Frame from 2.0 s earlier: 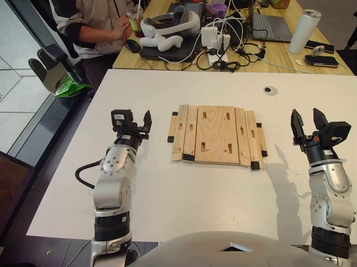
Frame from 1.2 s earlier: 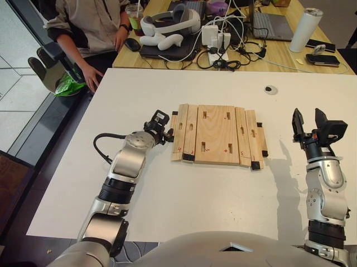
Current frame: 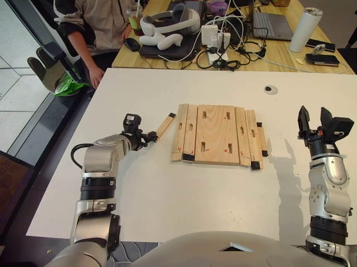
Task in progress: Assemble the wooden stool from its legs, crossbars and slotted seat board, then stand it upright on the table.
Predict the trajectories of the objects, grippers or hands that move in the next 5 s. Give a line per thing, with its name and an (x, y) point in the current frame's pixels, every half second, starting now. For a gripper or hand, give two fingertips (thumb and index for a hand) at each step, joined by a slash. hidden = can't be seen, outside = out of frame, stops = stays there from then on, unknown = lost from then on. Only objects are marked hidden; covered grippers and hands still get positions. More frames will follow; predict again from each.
short wooden crossbar with black ends: (163, 127) (163, 127) (163, 127) (157, 124) (178, 62) (222, 76) (239, 92) (242, 91) (246, 89) (262, 86) (263, 121)
left gripper: (141, 131)/(156, 134) (148, 137)/(160, 141) (151, 136)/(159, 140) (147, 132)/(153, 135) (162, 75)/(169, 82) (199, 84)/(206, 93) (214, 96)/(219, 107) (216, 94)/(221, 105) (212, 96)/(217, 107) (187, 96)/(196, 109) (163, 80)/(184, 85)
right gripper: (302, 106)/(322, 107) (302, 106)/(321, 107) (301, 103)/(320, 104) (298, 104)/(318, 105) (271, 83)/(285, 82) (234, 94)/(245, 89) (243, 88)/(249, 89) (243, 85)/(247, 88) (246, 83)/(250, 85) (259, 82)/(265, 83) (259, 117)/(266, 116)
hand on the left: (105, 75)/(100, 87) (106, 74)/(101, 86) (106, 75)/(102, 86) (77, 62)/(74, 71) (74, 73)/(74, 81) (76, 77)/(76, 84) stops

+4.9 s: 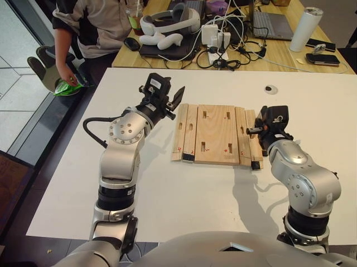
left gripper: (165, 80)/(185, 86) (155, 80)/(179, 79) (152, 85)/(176, 84) (149, 91)/(172, 90) (149, 91)/(172, 90) (150, 91)/(173, 90) (151, 90)/(174, 89) (152, 90)/(176, 89) stops
right gripper: (258, 117)/(265, 116) (264, 117)/(271, 117) (261, 116)/(267, 116) (258, 115)/(264, 115) (260, 115)/(267, 115) (258, 116)/(265, 116) (258, 117)/(265, 117) (258, 119)/(265, 118) (258, 118)/(267, 118) (257, 115)/(272, 113) (258, 98)/(274, 97)

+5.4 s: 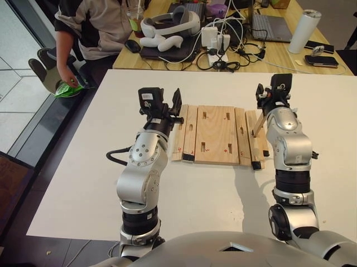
short wooden crossbar with black ends: (260, 122) (260, 122) (260, 122) (258, 122) (247, 123) (234, 131) (234, 131) (234, 132) (234, 132) (234, 132) (234, 91)
wooden leg with black tip, marked 1: (254, 140) (254, 140) (254, 140) (254, 139) (254, 138) (253, 138) (254, 138) (255, 137) (255, 137) (255, 137) (254, 99)
left gripper: (156, 89)/(178, 88) (155, 89)/(178, 88) (155, 89)/(178, 88) (155, 89)/(178, 88) (154, 88)/(177, 87) (154, 87)/(177, 86) (156, 85)/(179, 84) (158, 83)/(181, 82) (159, 82)/(182, 81) (160, 82)/(182, 81) (160, 79)/(182, 78)
right gripper: (259, 84)/(276, 83) (258, 58)/(276, 58) (264, 51)/(283, 52) (266, 67)/(284, 68) (239, 108)/(256, 107) (253, 97)/(269, 98) (251, 103)/(266, 103) (250, 110)/(263, 109) (246, 117)/(259, 116) (249, 114)/(256, 113) (257, 80)/(264, 81)
hand on the left: (76, 80)/(77, 87) (75, 79)/(77, 86) (75, 78)/(76, 85) (75, 78)/(76, 85) (75, 78)/(76, 85) (81, 73)/(82, 79) (113, 44)/(116, 48) (145, 14)/(151, 18) (160, 4)/(169, 7) (158, 1)/(165, 3) (158, 1)/(165, 4)

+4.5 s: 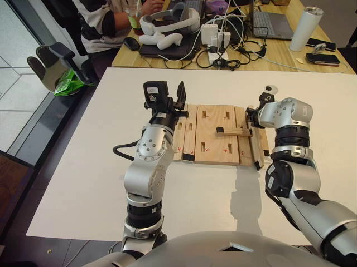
short wooden crossbar with black ends: (234, 132) (234, 91) (232, 85) (231, 80) (230, 74) (240, 63) (251, 53) (259, 47) (258, 58) (256, 69) (260, 58)
wooden leg with black tip, marked 1: (255, 137) (254, 99) (257, 85) (261, 70) (264, 56) (268, 60) (271, 64) (273, 69) (271, 79) (268, 89) (276, 70)
left gripper: (160, 82)/(182, 81) (160, 79)/(182, 78) (154, 91)/(176, 91) (148, 103)/(169, 105) (142, 115)/(162, 118) (153, 124)/(171, 128) (165, 132)/(180, 137) (174, 138)/(187, 145) (170, 137)/(182, 143) (166, 136)/(176, 142) (161, 125)/(175, 132)
right gripper: (249, 114)/(256, 113) (257, 80)/(264, 81) (258, 67)/(268, 68) (260, 55)/(272, 55) (261, 43)/(276, 43) (274, 46)/(284, 48) (286, 49)/(292, 52) (296, 53)/(298, 58) (292, 64)/(295, 69) (289, 75)/(292, 79) (296, 51)/(300, 56)

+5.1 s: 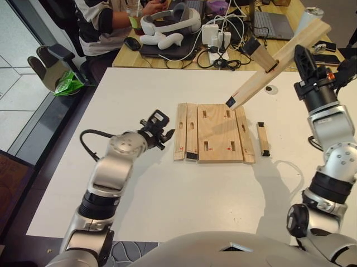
short wooden crossbar with black ends: (261, 55) (253, 107) (246, 129) (236, 144) (232, 149) (230, 151) (225, 150) (197, 85) (199, 71) (205, 77) (209, 80)
wooden leg with black tip, marked 1: (278, 65) (252, 83) (234, 91) (228, 102) (223, 107) (220, 111) (214, 111) (171, 77) (172, 79) (179, 82) (184, 83)
left gripper: (160, 122)/(175, 130) (161, 38)/(173, 46) (212, 32)/(224, 45) (233, 36)/(245, 48) (241, 65)/(251, 81) (245, 71)/(252, 80) (240, 73)/(245, 78) (160, 36)/(170, 35) (146, 47)/(156, 42) (158, 52)/(167, 48) (167, 52)/(176, 49)
right gripper: (298, 45)/(302, 50) (261, 58)/(267, 62) (242, 70)/(251, 66) (231, 87)/(242, 79) (225, 95)/(234, 87) (222, 98)/(231, 89) (222, 101)/(226, 90) (252, 76)/(259, 75) (226, 111)/(233, 112) (213, 142)/(219, 142) (210, 158)/(215, 157)

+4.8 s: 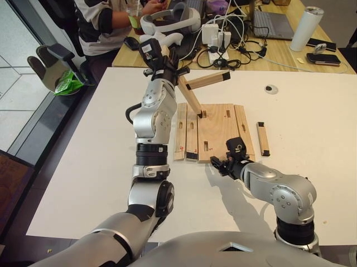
short wooden crossbar with black ends: (208, 80) (211, 81) (213, 81) (217, 86) (214, 87) (216, 86) (214, 84) stops
wooden leg with black tip, marked 1: (183, 82) (186, 83) (189, 83) (192, 85) (191, 86) (193, 85) (191, 84) (188, 82) stops
left gripper: (165, 52)/(174, 48) (169, 53)/(178, 49) (173, 53)/(182, 50) (179, 54)/(190, 52) (177, 55)/(188, 53) (181, 54)/(192, 52) (178, 53)/(189, 52) (170, 25)/(183, 25) (172, 7)/(183, 8) (183, 26)/(193, 27) (180, 14)/(190, 15)

